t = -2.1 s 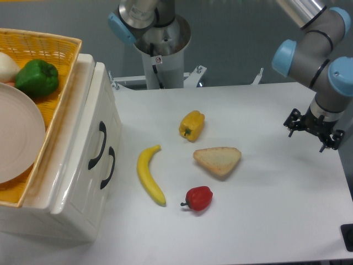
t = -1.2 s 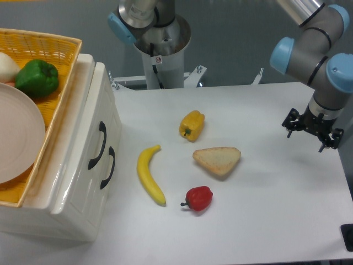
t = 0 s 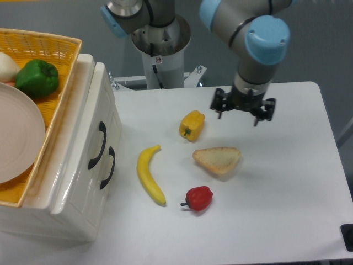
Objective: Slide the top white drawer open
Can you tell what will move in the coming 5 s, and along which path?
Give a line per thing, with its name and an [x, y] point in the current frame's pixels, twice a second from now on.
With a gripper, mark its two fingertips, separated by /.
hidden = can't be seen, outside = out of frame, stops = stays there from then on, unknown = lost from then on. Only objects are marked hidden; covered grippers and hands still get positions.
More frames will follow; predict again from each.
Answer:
gripper: [250, 120]/[217, 114] [207, 129]/[174, 122] [171, 131]/[138, 124] [156, 135]/[122, 127] [146, 142]/[112, 135] [139, 144]/[106, 137] [135, 145]/[103, 138] [135, 147]/[102, 139] [134, 151]/[101, 143] [137, 151]/[105, 143] [139, 151]/[107, 143]

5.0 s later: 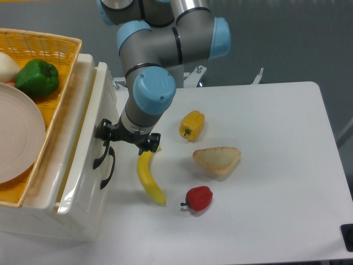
top white drawer: [50, 142] [52, 143] [58, 143] [65, 144] [73, 145] [80, 145] [86, 146] [92, 147] [98, 148] [103, 149] [106, 150]
gripper: [139, 151]/[107, 143] [141, 151]/[109, 143] [145, 151]/[113, 143] [153, 151]/[121, 144] [162, 151]/[130, 144] [168, 150]/[136, 143] [172, 151]/[140, 145] [178, 152]/[146, 145] [183, 153]/[151, 147] [188, 153]/[156, 147] [193, 155]/[162, 148]

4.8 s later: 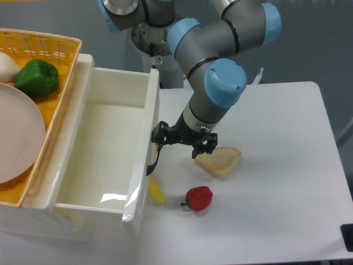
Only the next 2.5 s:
gripper: [191, 155]/[159, 148] [196, 155]/[164, 149] [197, 154]/[165, 148] [215, 152]/[183, 141] [250, 149]/[218, 137] [282, 149]/[254, 132]

